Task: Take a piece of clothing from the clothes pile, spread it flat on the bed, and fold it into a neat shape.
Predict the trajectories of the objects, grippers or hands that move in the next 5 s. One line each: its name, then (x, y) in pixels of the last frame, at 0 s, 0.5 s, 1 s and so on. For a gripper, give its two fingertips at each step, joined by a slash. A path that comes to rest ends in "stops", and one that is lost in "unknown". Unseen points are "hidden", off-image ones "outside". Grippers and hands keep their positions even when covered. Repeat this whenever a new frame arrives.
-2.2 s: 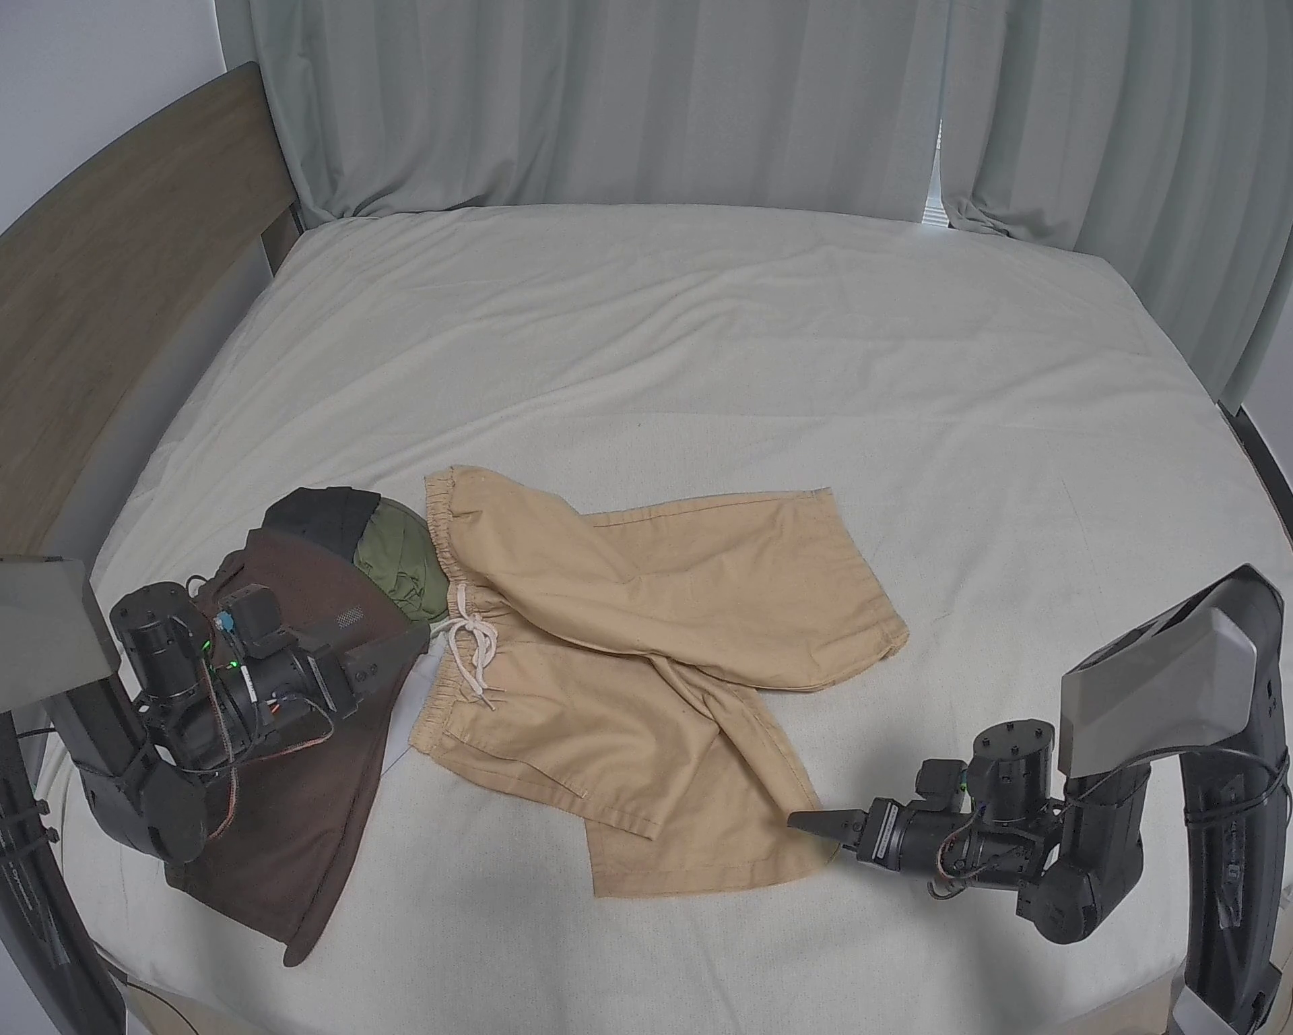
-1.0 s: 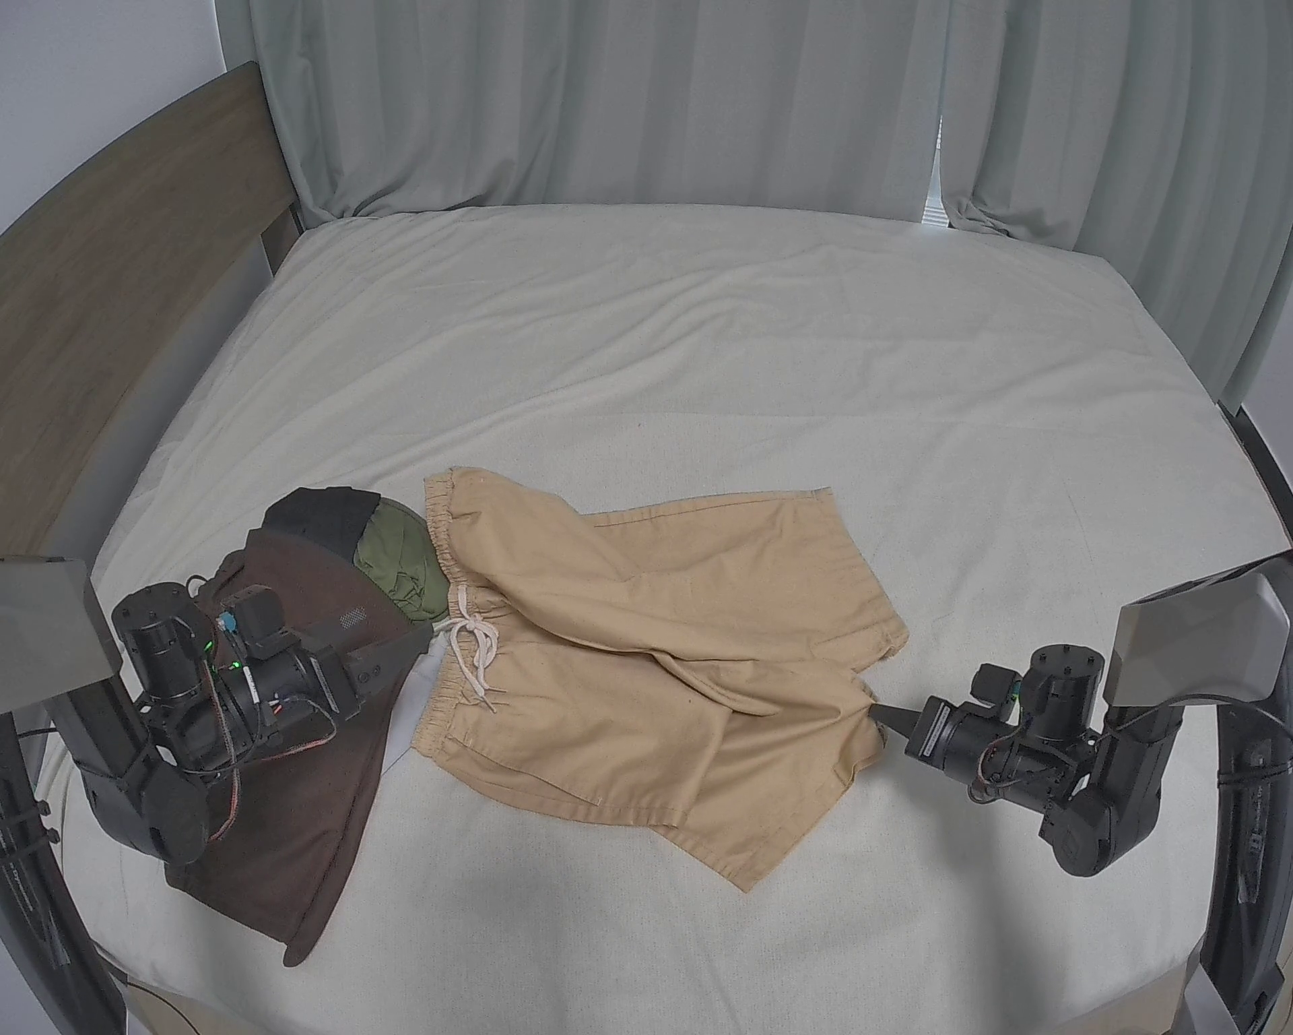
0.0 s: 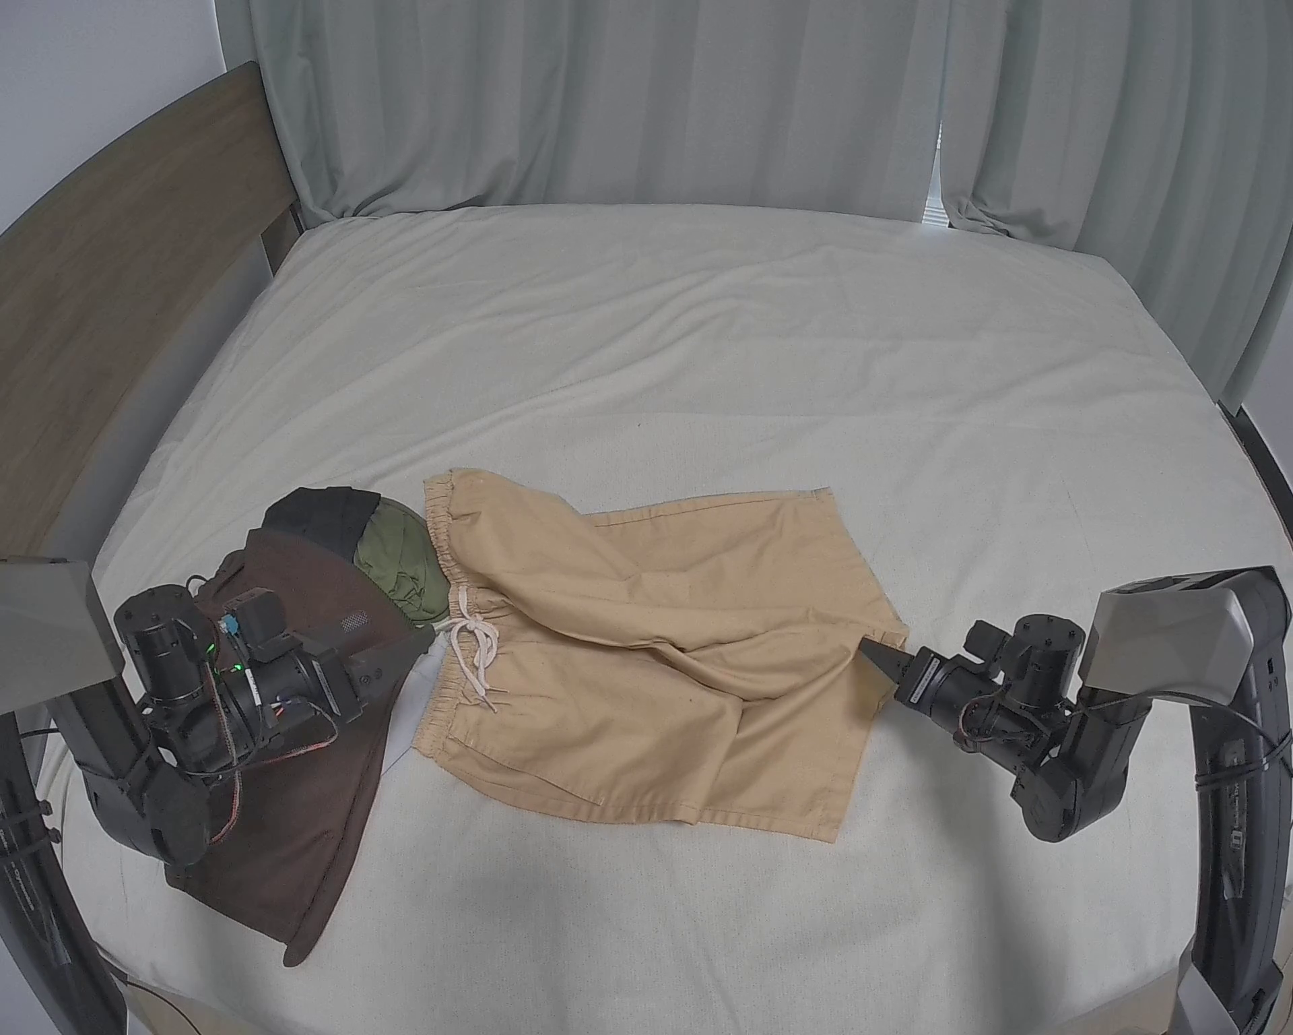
robot's left gripper: (366, 613)/(428, 630) (369, 616)/(432, 634) (369, 616)/(432, 634) (368, 615)/(431, 632) (368, 615)/(431, 632) (371, 624)/(433, 641) (388, 658)/(449, 674) (400, 694)/(457, 694) (408, 721)/(465, 719) (423, 734)/(480, 732) (449, 733)/(453, 733)
robot's right gripper: (868, 639)/(895, 652) (842, 727)/(898, 737) (816, 780)/(874, 786) (785, 804)/(843, 814) (815, 807)/(818, 808) (857, 818)/(860, 819) (885, 819)/(887, 820) stops

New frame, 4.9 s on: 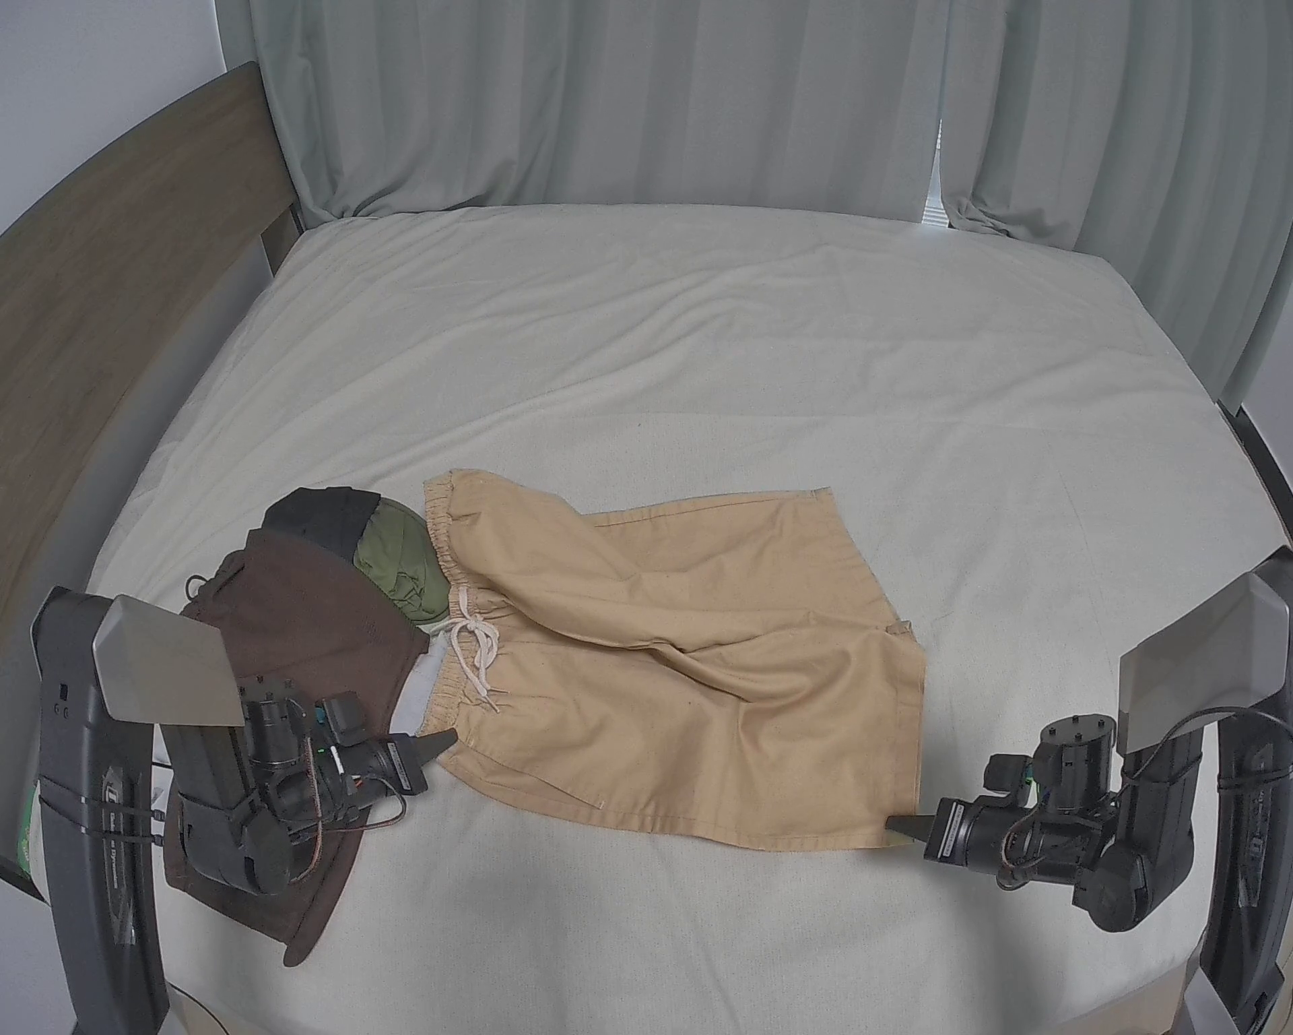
tan drawstring shorts: (669, 667) (675, 681) (665, 703) (657, 714) (657, 715) (657, 716) (657, 716) (657, 716) (657, 716) (658, 719) (660, 727)
robot's left gripper: (448, 732)/(454, 732) (442, 761)/(446, 761) (407, 797)/(412, 797) (396, 809)/(401, 810) (386, 823)/(425, 835) (379, 818)/(439, 836) (402, 821)/(411, 823) (405, 824)/(410, 826) (406, 824)/(411, 826) (407, 827)/(412, 829) (405, 860)/(410, 862)
robot's right gripper: (891, 817)/(894, 818) (917, 837)/(920, 837) (918, 867)/(921, 867) (924, 878)/(927, 877) (906, 874)/(942, 872) (891, 874)/(951, 869) (887, 875)/(947, 869) (868, 889)/(928, 880) (873, 893)/(905, 888) (896, 901)/(899, 900) (902, 898)/(905, 898)

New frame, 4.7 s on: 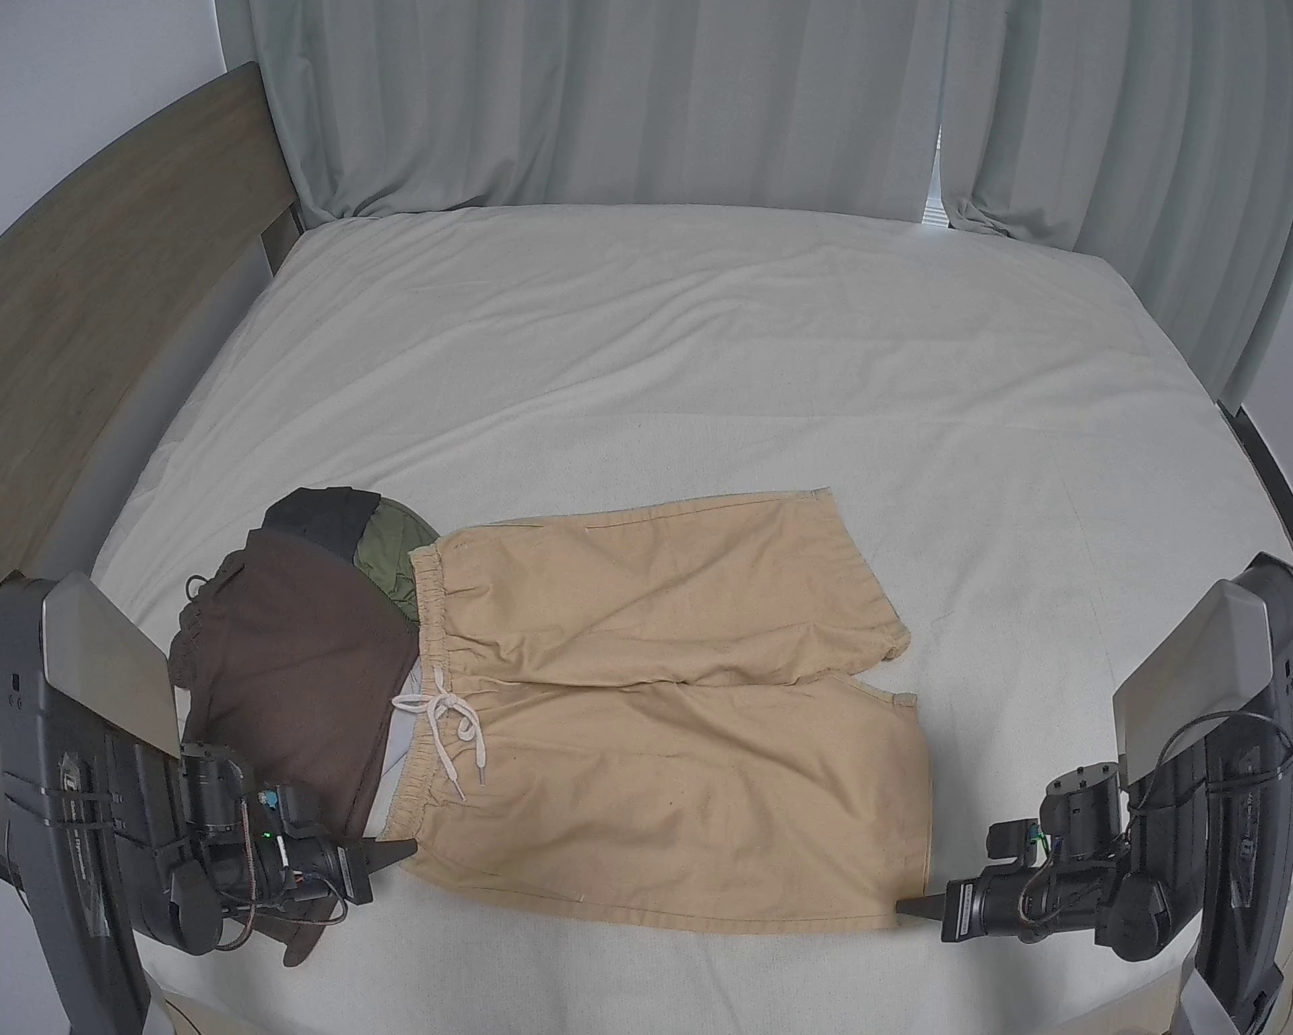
tan drawstring shorts: (659, 722) (661, 730) (661, 730) (661, 727) (661, 714) (658, 694) (657, 668) (661, 645) (666, 629) stops
robot's left gripper: (409, 842)/(413, 844) (404, 873)/(408, 875) (400, 877)/(405, 879) (402, 858)/(406, 860) (410, 797)/(414, 798) (406, 753)/(410, 754) (397, 702)/(401, 700) (399, 683)/(402, 682) (399, 667)/(402, 665) (392, 646)/(395, 643) (396, 645)/(400, 642)
robot's right gripper: (901, 902)/(904, 901) (902, 900)/(905, 900) (908, 889)/(911, 889) (915, 866)/(918, 864) (922, 819)/(925, 818) (927, 747)/(930, 747) (927, 705)/(930, 705) (924, 632)/(926, 632) (925, 564)/(927, 564) (915, 518)/(917, 519) (934, 557)/(936, 558)

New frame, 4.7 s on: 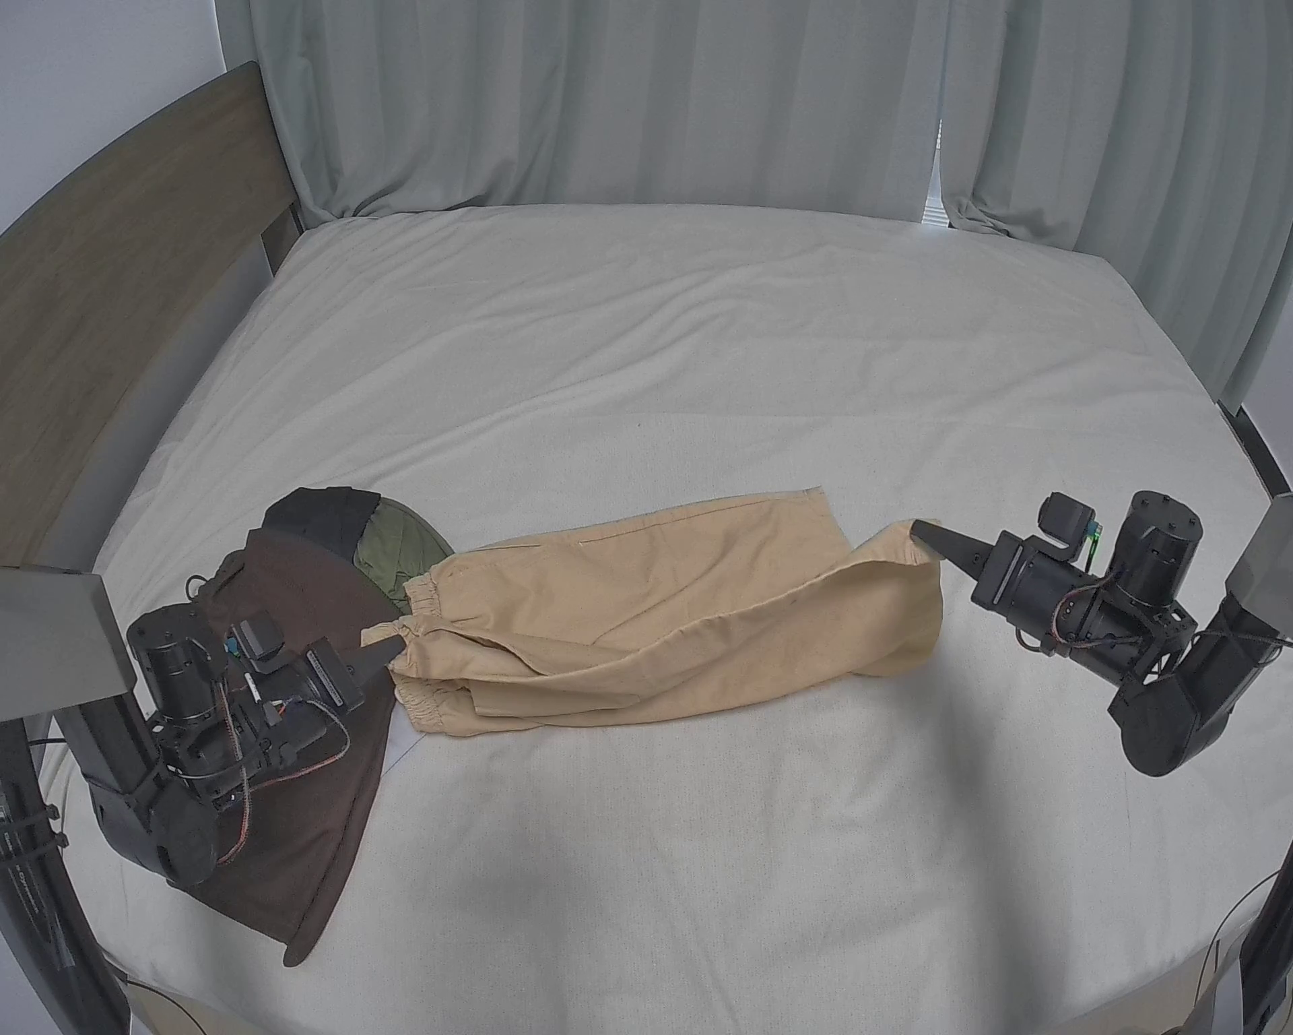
robot's left gripper: (394, 643)/(398, 640) (396, 645)/(400, 642) (397, 648)/(401, 646) (399, 642)/(402, 639) (400, 609)/(404, 605) (405, 597)/(408, 593) (409, 591)/(412, 587) (413, 586)/(417, 582) (393, 586)/(431, 549) (375, 573)/(416, 526) (377, 562)/(423, 519)
robot's right gripper: (918, 521)/(921, 523) (942, 569)/(944, 570) (958, 589)/(960, 589) (941, 546)/(943, 547) (914, 493)/(917, 495) (886, 472)/(888, 473) (869, 477)/(871, 478) (858, 484)/(860, 485) (837, 474)/(871, 491) (838, 486)/(879, 508) (863, 547)/(906, 567)

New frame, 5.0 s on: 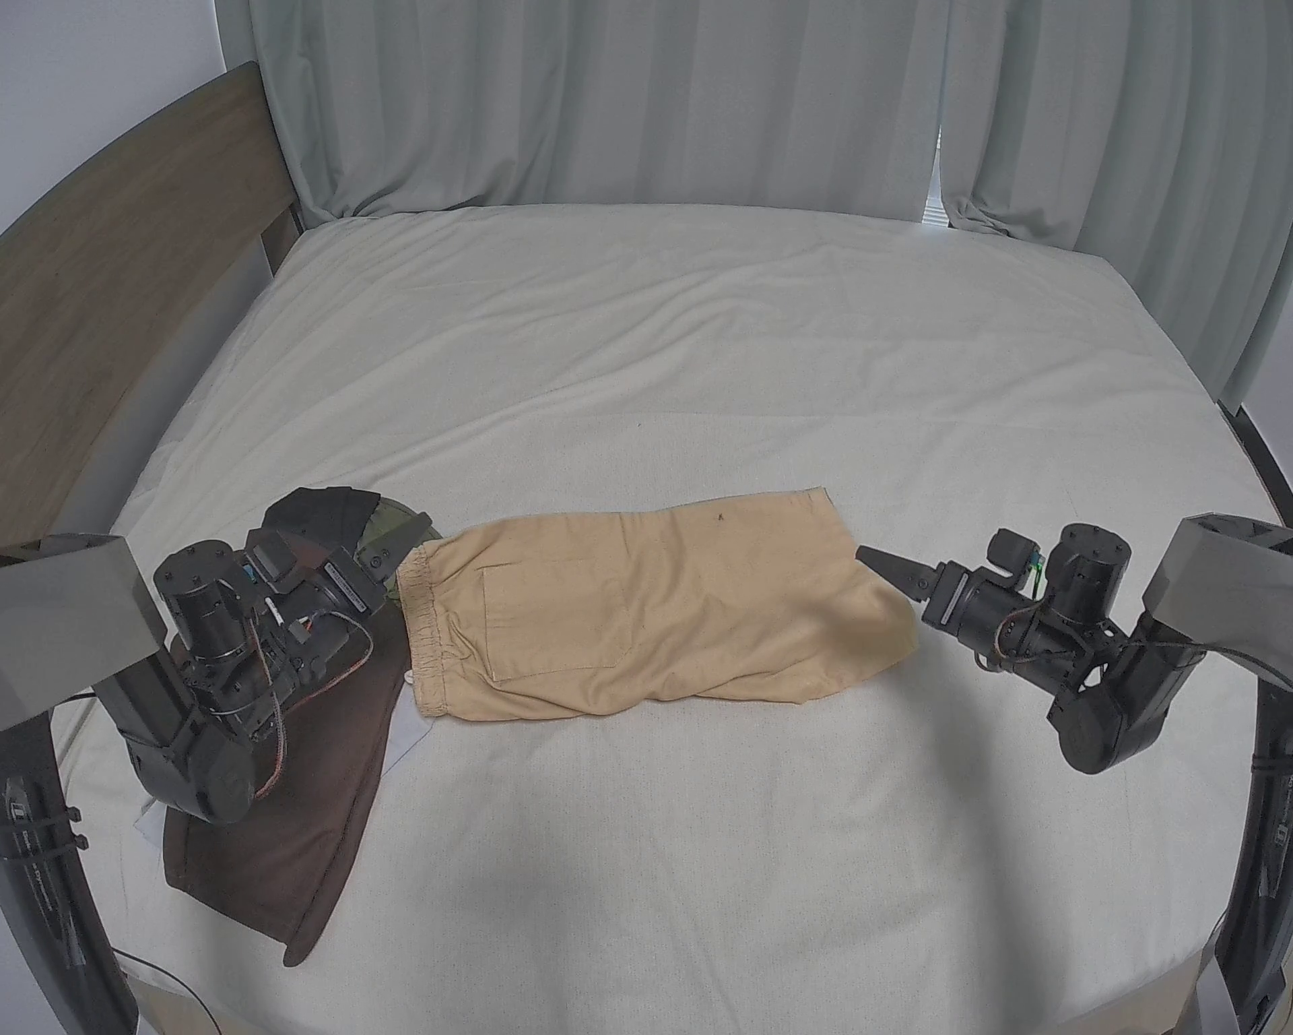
tan drawstring shorts: (657, 608) (657, 608) (657, 608) (657, 608) (657, 608) (657, 611) (662, 617) (680, 637) (714, 678) (735, 704) (737, 708)
robot's left gripper: (377, 562)/(423, 519) (357, 552)/(430, 549) (352, 551)/(428, 553) (350, 550)/(426, 551) (352, 550)/(428, 551) (353, 551)/(427, 549) (353, 553)/(428, 550) (354, 555)/(427, 549) (356, 556)/(428, 550) (366, 563)/(435, 553) (384, 566)/(450, 553)
robot's right gripper: (863, 547)/(906, 567) (844, 615)/(890, 632) (825, 658)/(873, 673) (802, 669)/(852, 684) (756, 652)/(806, 668) (772, 670)/(781, 673) (786, 675)/(790, 676) (805, 693)/(809, 694) (842, 745)/(846, 746) (871, 784)/(877, 784) (843, 832)/(908, 831)

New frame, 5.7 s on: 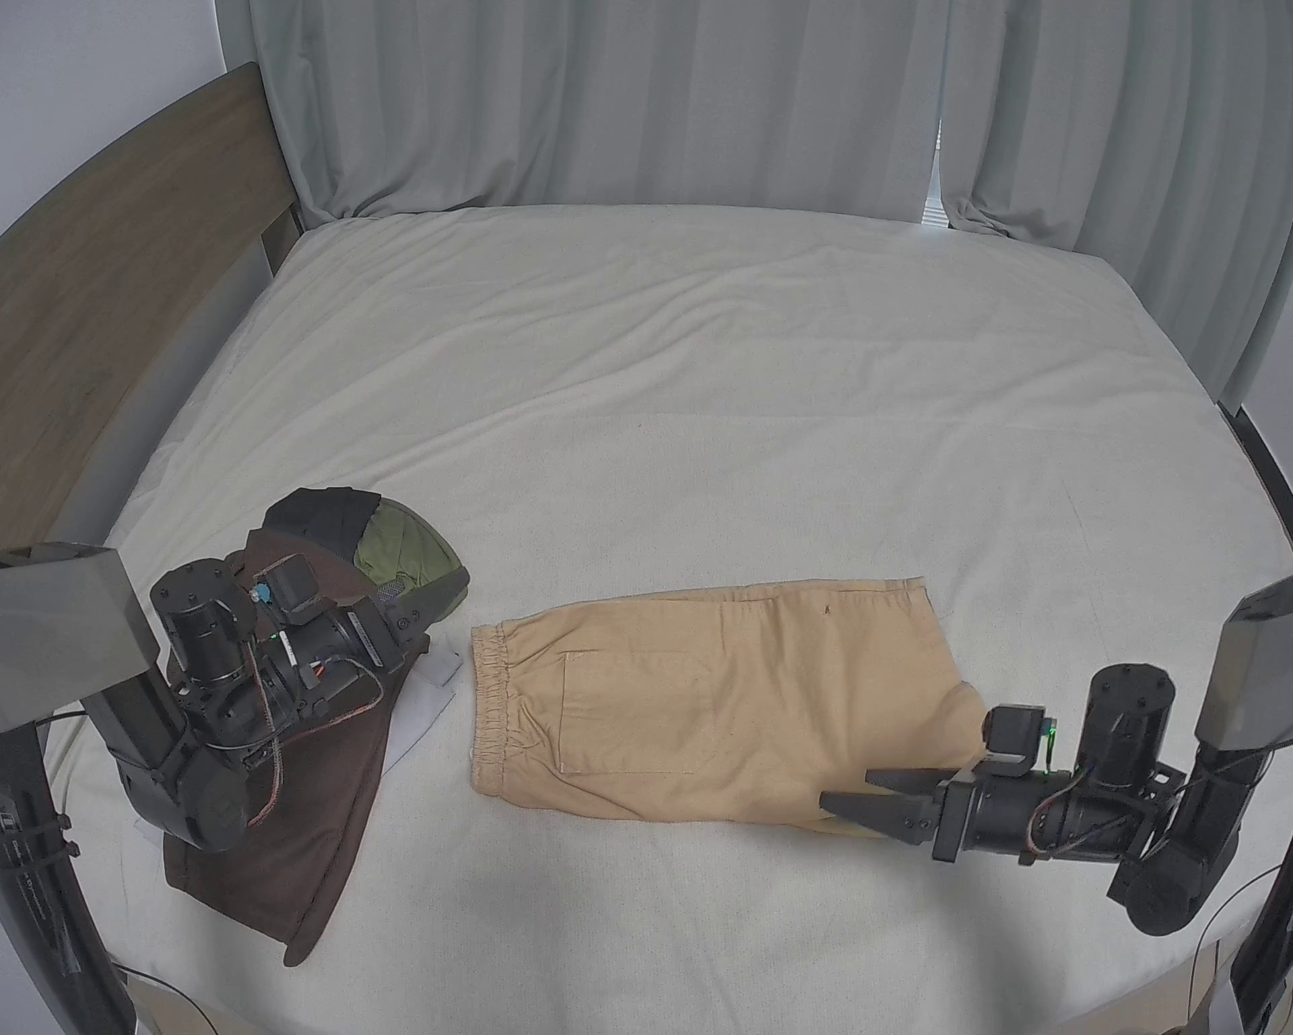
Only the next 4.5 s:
tan drawstring shorts: (737, 708) (737, 708) (737, 708) (737, 708) (737, 708) (737, 708) (737, 708) (736, 706) (714, 707) (693, 709)
robot's left gripper: (400, 581)/(461, 573) (412, 609)/(472, 607) (430, 660)/(488, 657) (447, 705)/(504, 703) (469, 741)/(527, 740) (497, 763)/(554, 757) (507, 745)/(561, 722) (534, 736)/(543, 731) (511, 715)/(522, 709) (458, 707)/(469, 702)
robot's right gripper: (823, 796)/(870, 773) (881, 729)/(915, 706) (886, 720)/(920, 698) (887, 713)/(922, 693) (885, 716)/(921, 696) (881, 725)/(918, 701) (879, 726)/(917, 702) (879, 727)/(916, 703) (872, 743)/(912, 716) (871, 754)/(912, 728)

